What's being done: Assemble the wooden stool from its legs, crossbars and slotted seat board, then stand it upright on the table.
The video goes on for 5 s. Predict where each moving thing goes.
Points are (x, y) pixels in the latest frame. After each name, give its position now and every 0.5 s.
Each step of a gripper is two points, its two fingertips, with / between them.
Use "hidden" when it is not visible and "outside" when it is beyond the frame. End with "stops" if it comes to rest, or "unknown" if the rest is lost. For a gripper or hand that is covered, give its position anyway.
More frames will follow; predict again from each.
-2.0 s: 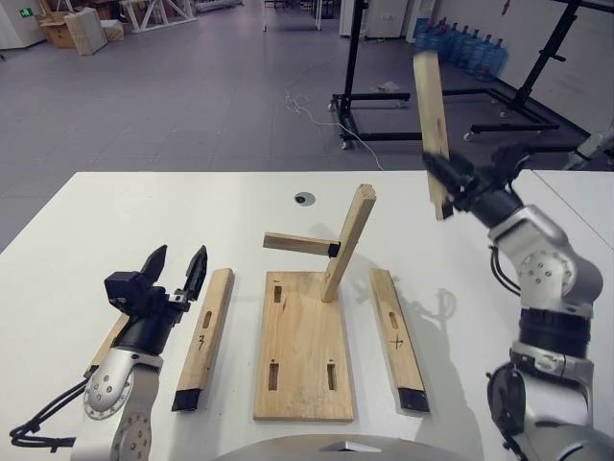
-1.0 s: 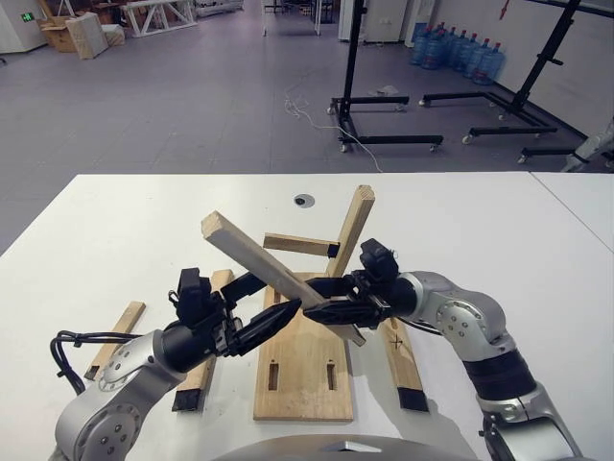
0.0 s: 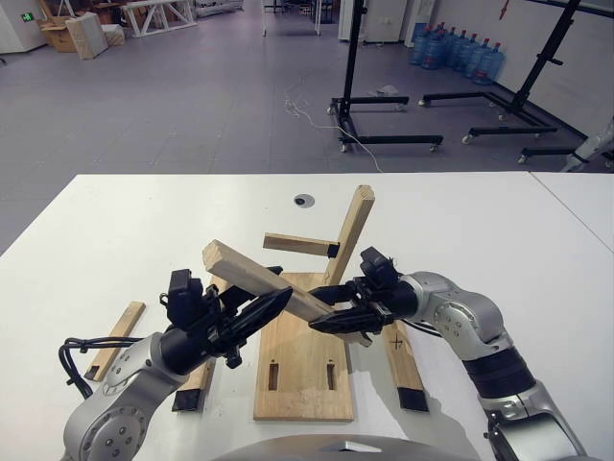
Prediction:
wooden leg marked 1: (284, 293) (277, 289) (277, 287) (263, 289) (237, 265) (233, 254) (238, 253) (235, 249) (236, 249) (238, 248) (242, 247)
wooden leg marked 2: (348, 243) (348, 243) (348, 243) (348, 243) (348, 243) (348, 243) (344, 240) (337, 234) stops
left gripper: (282, 268)/(293, 288) (276, 267)/(285, 287) (275, 265)/(284, 285) (262, 268)/(271, 288) (241, 248)/(248, 269) (240, 239)/(245, 261) (247, 239)/(249, 262) (244, 236)/(246, 257) (245, 234)/(247, 255) (245, 233)/(248, 253) (250, 232)/(253, 251)
right gripper: (309, 325)/(310, 292) (302, 320)/(303, 286) (301, 318)/(303, 285) (306, 297)/(303, 258) (353, 217)/(341, 169) (375, 170)/(363, 121) (364, 174)/(360, 132) (348, 199)/(349, 160) (343, 208)/(344, 166) (339, 217)/(339, 172) (334, 225)/(332, 177)

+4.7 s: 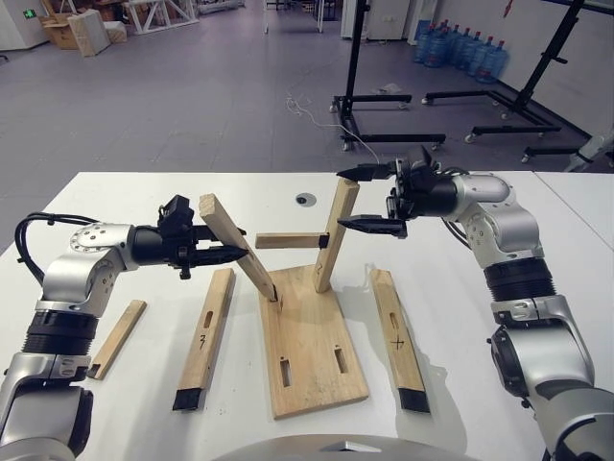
wooden leg marked 1: (238, 248) (245, 247) (252, 250) (256, 250) (260, 251) (262, 250) stops
wooden leg marked 2: (335, 234) (336, 238) (343, 242) (347, 243) (353, 243) (356, 244) (360, 246) (363, 248) (361, 249) stops
short wooden crossbar with black tape: (292, 240) (292, 244) (296, 247) (300, 248) (305, 255) (307, 255) (310, 255) stops
left gripper: (246, 232)/(248, 252) (254, 232)/(256, 250) (262, 235)/(264, 255) (265, 236)/(267, 255) (269, 237)/(271, 256) (272, 236)/(273, 256) (275, 237)/(275, 257) (277, 238)/(277, 258) (275, 240)/(274, 259) (271, 240)/(270, 259) (276, 241)/(275, 261)
right gripper: (338, 221)/(337, 174) (332, 228)/(330, 179) (318, 242)/(313, 190) (273, 204)/(302, 145) (272, 240)/(280, 193) (272, 237)/(289, 182) (292, 236)/(304, 189) (317, 235)/(320, 200) (326, 237)/(325, 206) (318, 244)/(319, 207) (342, 222)/(345, 195)

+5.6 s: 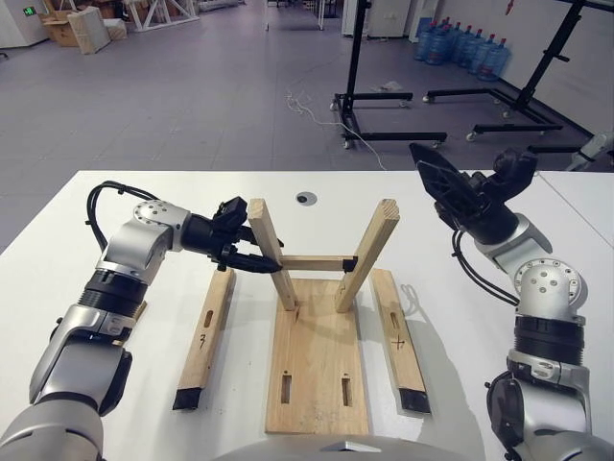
short wooden crossbar with black tape: (115, 340) (115, 340) (116, 339) (116, 340) (141, 293) (177, 222) (214, 177) (249, 203) (284, 229) (320, 250) (360, 266)
left gripper: (283, 245)/(282, 268) (218, 257)/(224, 285) (139, 309)/(161, 324) (106, 341)/(134, 347) (128, 301)/(154, 307) (163, 233)/(187, 241) (198, 189)/(220, 198) (233, 209)/(251, 222) (267, 229)/(282, 245) (268, 238)/(285, 254) (229, 234)/(257, 248)
right gripper: (412, 145)/(422, 148) (429, 145)/(426, 136) (428, 155)/(422, 142) (423, 162)/(419, 150) (431, 169)/(416, 158) (445, 179)/(414, 168) (441, 189)/(403, 179) (390, 201)/(370, 197) (338, 213)/(337, 214) (327, 227)/(336, 231) (363, 243)/(371, 246)

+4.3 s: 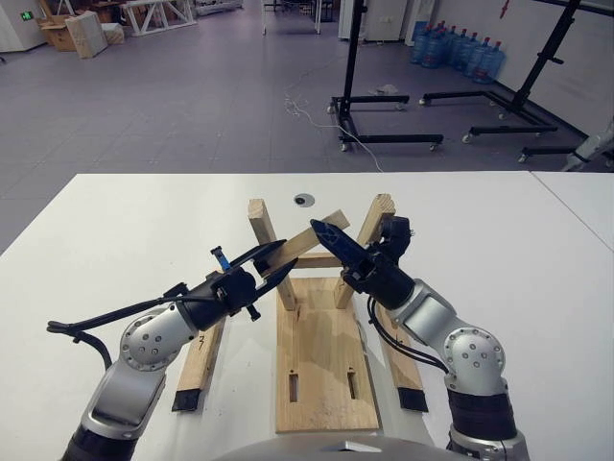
short wooden crossbar with black tape: (302, 243) (341, 259) (380, 274) (412, 286) (429, 302) (427, 301) (422, 302) (420, 302) (425, 299) (427, 292) (425, 293)
left gripper: (286, 240)/(298, 257) (247, 236)/(270, 251) (208, 231)/(242, 244) (178, 224)/(219, 235) (174, 219)/(215, 232) (179, 216)/(218, 231) (182, 215)/(220, 232) (186, 216)/(223, 233) (189, 218)/(226, 235) (188, 224)/(224, 240) (191, 227)/(227, 244)
right gripper: (311, 220)/(319, 224) (347, 236)/(355, 239) (382, 252)/(390, 254) (412, 265)/(419, 267) (429, 282)/(436, 284) (428, 281)/(435, 284) (425, 282)/(432, 285) (424, 283)/(432, 286) (431, 279)/(438, 282) (430, 272)/(438, 274) (426, 274)/(434, 276)

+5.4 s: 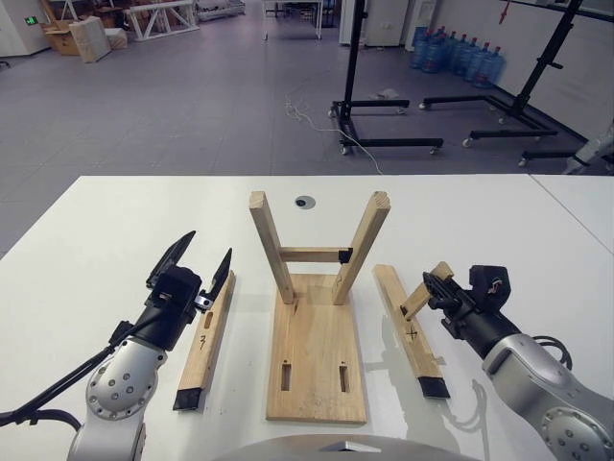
short wooden crossbar with black tape: (426, 291) (419, 282) (420, 278) (417, 277) (413, 278) (411, 277) (413, 275) (414, 275) (412, 276) (412, 273) (452, 221)
wooden leg marked 4: (410, 330) (411, 318) (411, 315) (412, 313) (412, 313) (410, 311) (410, 309) (411, 309) (411, 309) (409, 307) (432, 254)
left gripper: (196, 230)/(231, 248) (195, 228)/(229, 245) (194, 226)/(230, 243) (192, 228)/(228, 243) (189, 229)/(225, 244) (197, 229)/(232, 244) (201, 234)/(236, 249) (197, 243)/(232, 257) (199, 250)/(233, 265) (202, 250)/(235, 264) (198, 244)/(230, 256)
right gripper: (423, 272)/(433, 274) (413, 265)/(426, 266) (412, 269)/(425, 267) (409, 251)/(429, 247) (412, 193)/(440, 187) (396, 199)/(423, 189) (396, 210)/(421, 206) (437, 259)/(466, 257) (415, 319)/(445, 308) (399, 328)/(429, 317) (426, 269)/(443, 266)

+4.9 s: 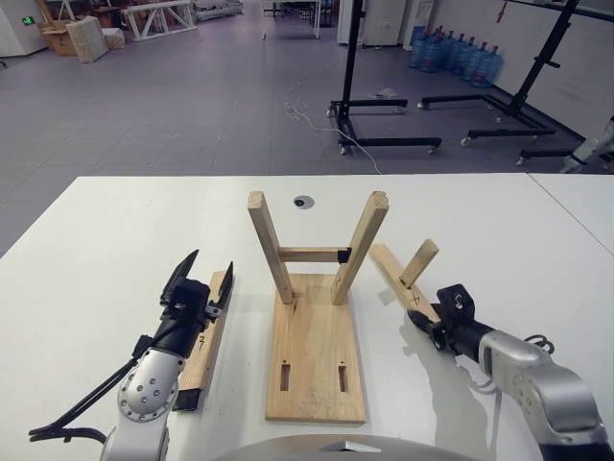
wooden leg marked 1: (272, 247) (272, 247) (272, 247) (272, 247) (272, 247) (272, 247) (272, 247) (272, 246) (276, 244) (280, 241) (282, 236)
slotted wooden seat board: (315, 347) (315, 347) (315, 347) (315, 347) (315, 347) (315, 347) (315, 347) (315, 346) (318, 343) (321, 340) (328, 330)
wooden leg marked 2: (362, 247) (362, 247) (362, 247) (362, 247) (362, 247) (362, 247) (362, 247) (362, 246) (365, 244) (368, 242) (366, 233)
short wooden crossbar with black tape: (317, 255) (317, 255) (317, 255) (317, 255) (317, 255) (317, 255) (317, 255) (317, 254) (320, 251) (323, 249) (323, 241)
short wooden crossbar with black tape: (418, 264) (585, 48) (438, 147) (338, 218) (319, 235) (305, 228) (291, 236) (299, 285) (320, 314) (341, 343) (343, 336)
wooden leg marked 4: (413, 298) (511, 77) (363, 182) (267, 257) (255, 275) (243, 267) (229, 269) (231, 298) (254, 315) (276, 332) (280, 332)
left gripper: (199, 250)/(232, 261) (197, 221)/(224, 233) (232, 229)/(249, 255) (253, 229)/(260, 260) (250, 223)/(251, 245) (238, 218)/(240, 232) (230, 223)/(233, 239) (247, 257)/(250, 282) (277, 281)/(280, 313) (307, 306)/(309, 344) (308, 310)/(312, 348)
right gripper: (408, 310)/(431, 303) (500, 107)/(493, 115) (384, 227)/(383, 211) (307, 307)/(310, 275) (295, 319)/(299, 285) (294, 313)/(295, 281) (344, 260)/(336, 236) (432, 171)/(417, 160) (422, 164)/(409, 160) (413, 157)/(402, 159) (411, 155)/(399, 158)

